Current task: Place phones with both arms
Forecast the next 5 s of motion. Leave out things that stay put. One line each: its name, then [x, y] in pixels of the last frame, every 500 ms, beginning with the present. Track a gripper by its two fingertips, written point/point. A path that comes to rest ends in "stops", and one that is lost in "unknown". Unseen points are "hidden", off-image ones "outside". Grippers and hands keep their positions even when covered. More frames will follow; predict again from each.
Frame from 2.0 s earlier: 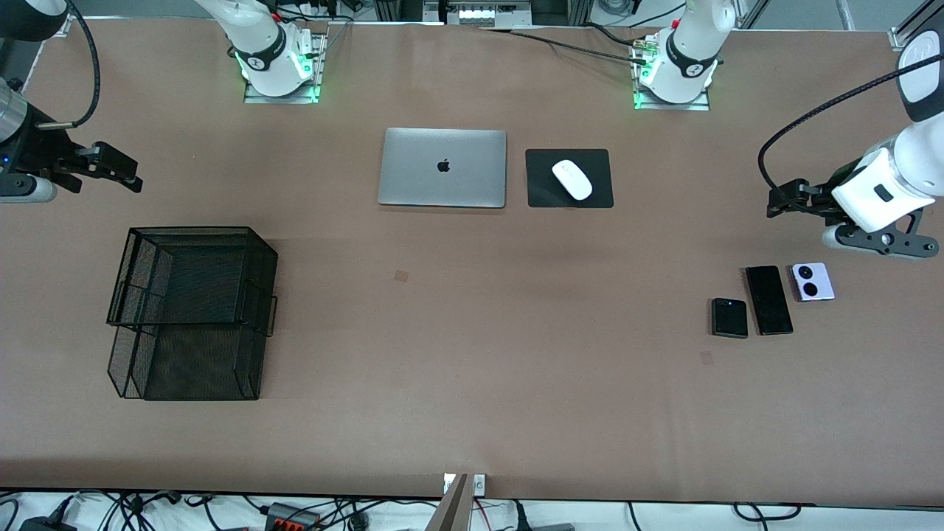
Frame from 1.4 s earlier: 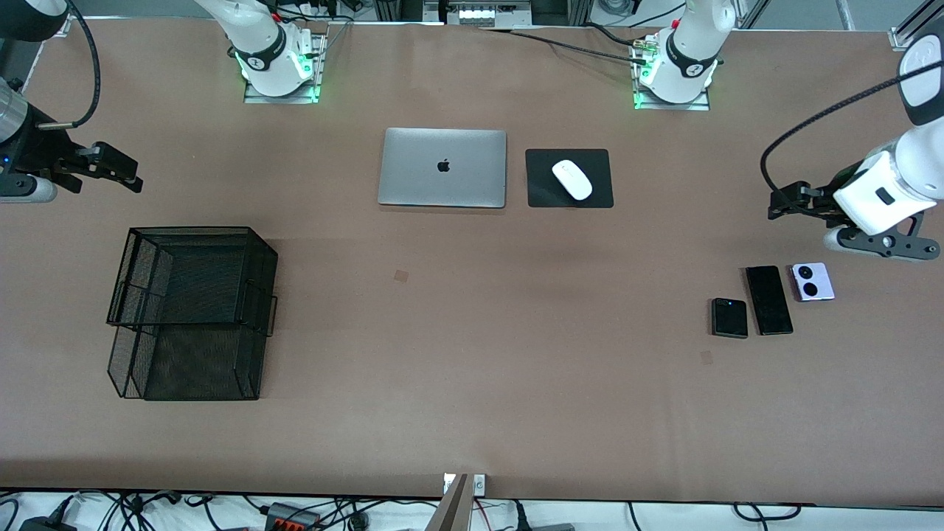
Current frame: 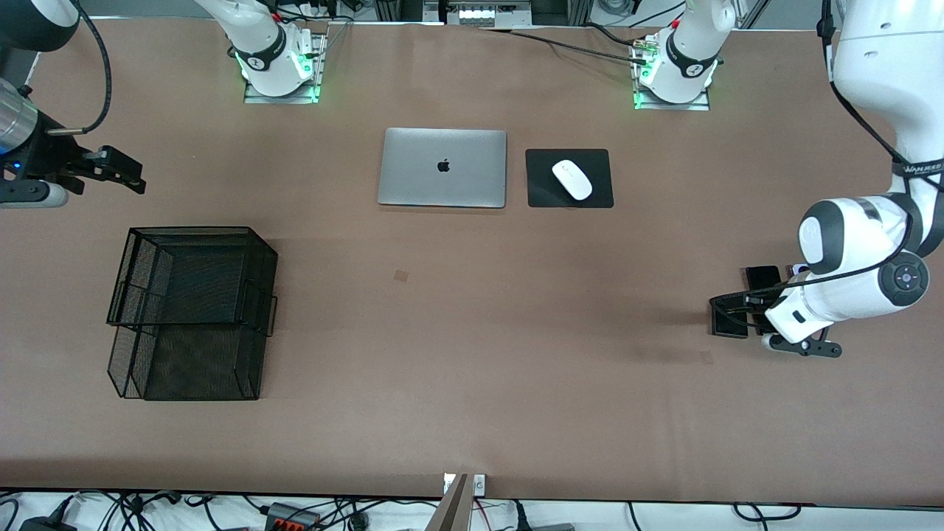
small black folded phone: [729, 317] [729, 317] [729, 317] [729, 317] [727, 317] [699, 312] [620, 299] [555, 295] [493, 292] [431, 290] [433, 293]
robot's left gripper: [727, 309]/[768, 314] [725, 317]/[765, 323] [715, 315]/[753, 321] [709, 316]/[746, 323] [707, 316]/[743, 323] [692, 313]/[722, 315] [608, 307]/[637, 300] [505, 293]/[536, 283] [420, 300]/[450, 292] [396, 296]/[426, 294] [415, 292]/[446, 294]
robot's right gripper: [84, 190]/[140, 189] [90, 200]/[147, 198] [87, 199]/[144, 198] [82, 189]/[138, 190] [77, 189]/[134, 189] [76, 188]/[133, 189] [82, 191]/[137, 192] [92, 198]/[146, 199] [96, 201]/[150, 202] [108, 207]/[160, 207] [116, 213]/[168, 212]

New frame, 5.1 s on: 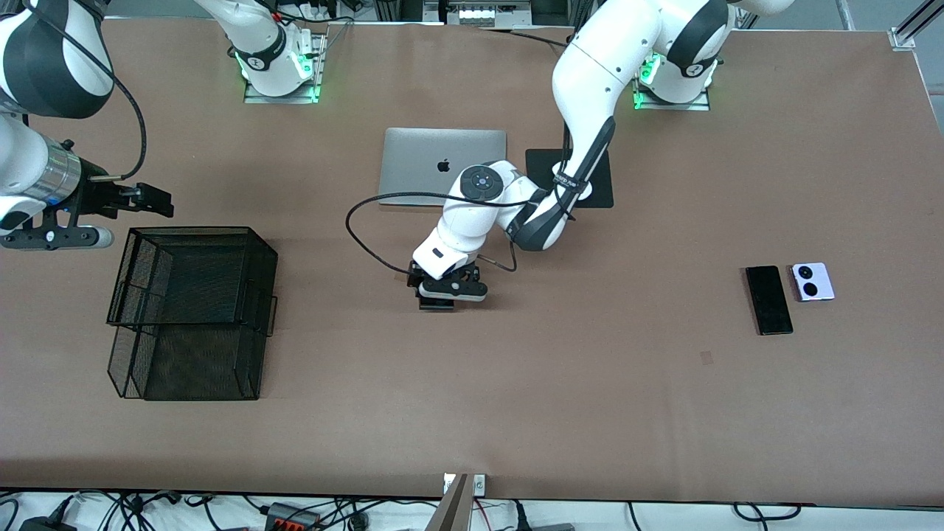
robot's left gripper: [417, 293]/[448, 295] [420, 294]/[453, 297] [438, 310]/[478, 313] [525, 328]/[569, 329] [604, 322]/[651, 323] [697, 317]/[741, 323] [754, 314]/[798, 320] [759, 317]/[801, 323] [756, 315]/[794, 317] [756, 311]/[793, 312] [756, 306]/[791, 305]
robot's right gripper: [118, 214]/[169, 213] [125, 220]/[175, 219] [124, 221]/[174, 220] [183, 231]/[235, 221] [316, 267]/[360, 247] [396, 292]/[435, 275] [420, 300]/[457, 286] stops

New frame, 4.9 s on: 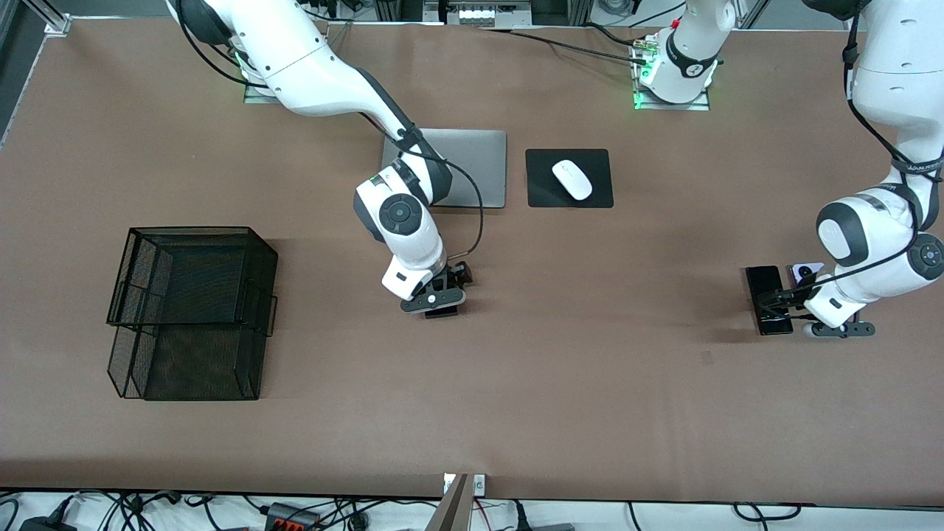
small black folded phone: [440, 298] [424, 302] [409, 305] [383, 306] [302, 295] [220, 284] [152, 276] stops
long black smartphone: [769, 299] [769, 299] [769, 299] [761, 298] [716, 293] [671, 287] [614, 280] [521, 276] [485, 283] [450, 290] [423, 295]
robot's left gripper: [758, 308]/[794, 307] [751, 302]/[787, 301] [749, 300]/[784, 300] [749, 300]/[779, 300] [742, 295]/[770, 296] [695, 284]/[724, 284] [594, 278]/[621, 276] [495, 277]/[525, 270] [447, 290]/[477, 283] [421, 299]/[454, 297] [401, 289]/[433, 292]
robot's right gripper: [422, 296]/[459, 289] [423, 297]/[458, 289] [421, 300]/[452, 293] [356, 303]/[393, 301] [229, 286]/[269, 288] [170, 267]/[208, 271] [138, 262]/[175, 266] [135, 274]/[172, 276] [107, 286]/[156, 287] [126, 293]/[175, 290] [129, 293]/[178, 290]

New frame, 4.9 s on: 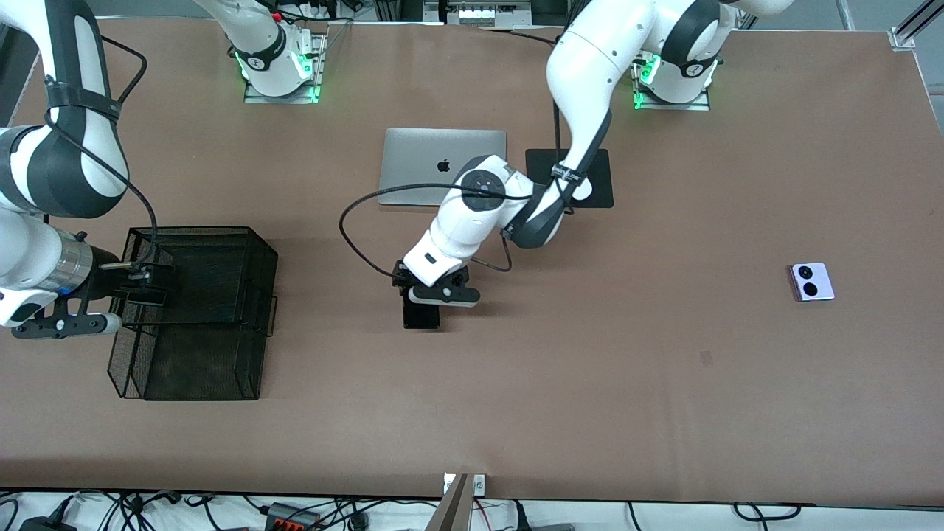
robot's left gripper: [401, 290]/[433, 293] [411, 293]/[442, 295] [410, 293]/[447, 295] [430, 315]/[470, 316] [493, 335]/[536, 338] [599, 333]/[640, 327] [681, 316]/[722, 313] [767, 308]/[805, 308] [784, 312]/[823, 313] [797, 311]/[835, 310] [798, 299]/[835, 298]
robot's right gripper: [127, 293]/[177, 290] [129, 294]/[179, 291] [131, 294]/[181, 291] [138, 295]/[187, 291] [207, 303]/[254, 293] [335, 310]/[378, 295] [392, 302]/[432, 291] [405, 298]/[443, 287] [412, 304]/[449, 294] stops

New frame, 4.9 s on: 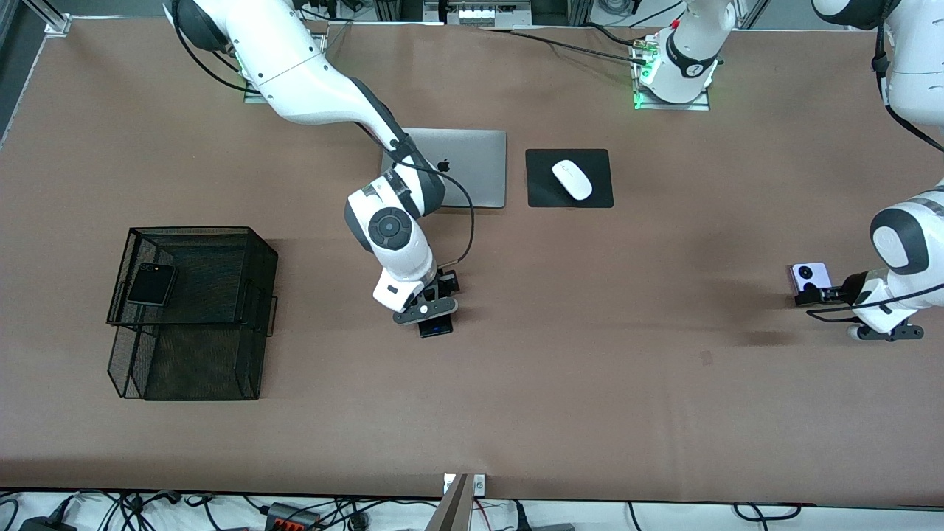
long black smartphone: [432, 301] [367, 304] [302, 307] [261, 296] [228, 279] [201, 268] [202, 277] stops
lavender folded phone: [811, 282] [811, 282] [811, 282] [811, 282] [811, 282] [811, 282] [811, 282] [811, 282] [798, 280] [777, 278] [716, 284]
robot's left gripper: [797, 302]/[834, 301] [799, 293]/[836, 291] [798, 287]/[834, 284] [795, 284]/[831, 282] [792, 282]/[827, 280] [791, 282]/[826, 281] [791, 281]/[826, 280] [792, 282]/[823, 282] [792, 281]/[823, 282] [766, 276]/[796, 277] [698, 282]/[728, 283]
robot's right gripper: [416, 305]/[446, 297] [393, 314]/[426, 307] [292, 310]/[330, 307] [207, 286]/[245, 283] [187, 256]/[224, 256] [183, 266]/[219, 267] [184, 279]/[221, 278] [159, 282]/[206, 280] [168, 284]/[218, 282] [171, 286]/[220, 284] [162, 291]/[213, 289]

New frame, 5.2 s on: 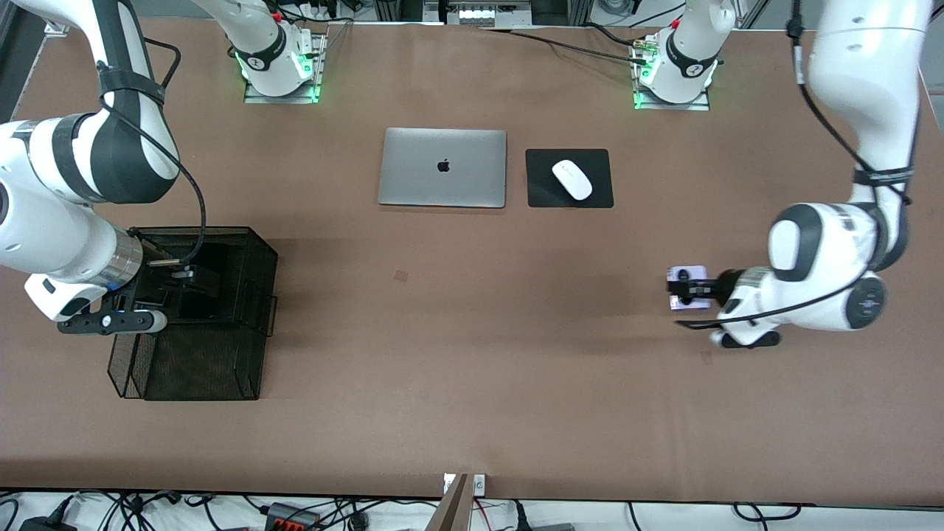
lavender folded phone: [687, 288] [585, 279] [510, 297] [469, 312] [455, 315] [450, 313] stops
robot's left gripper: [665, 286]/[697, 286] [563, 283]/[595, 272] [484, 304]/[516, 296] [441, 315]/[473, 311] [440, 315]/[474, 318] [429, 311]/[462, 316] [425, 303]/[457, 308] [423, 300]/[461, 307] [431, 307]/[470, 314] [475, 329]/[516, 336] [548, 337]/[588, 346]
robot's right gripper: [162, 293]/[213, 292] [171, 296]/[220, 295] [170, 298]/[219, 297] [159, 302]/[207, 302] [161, 303]/[210, 303] [172, 303]/[220, 302] [199, 302]/[246, 299] [217, 302]/[263, 297] [217, 302]/[263, 297] [245, 306]/[292, 297] [334, 317]/[379, 301]

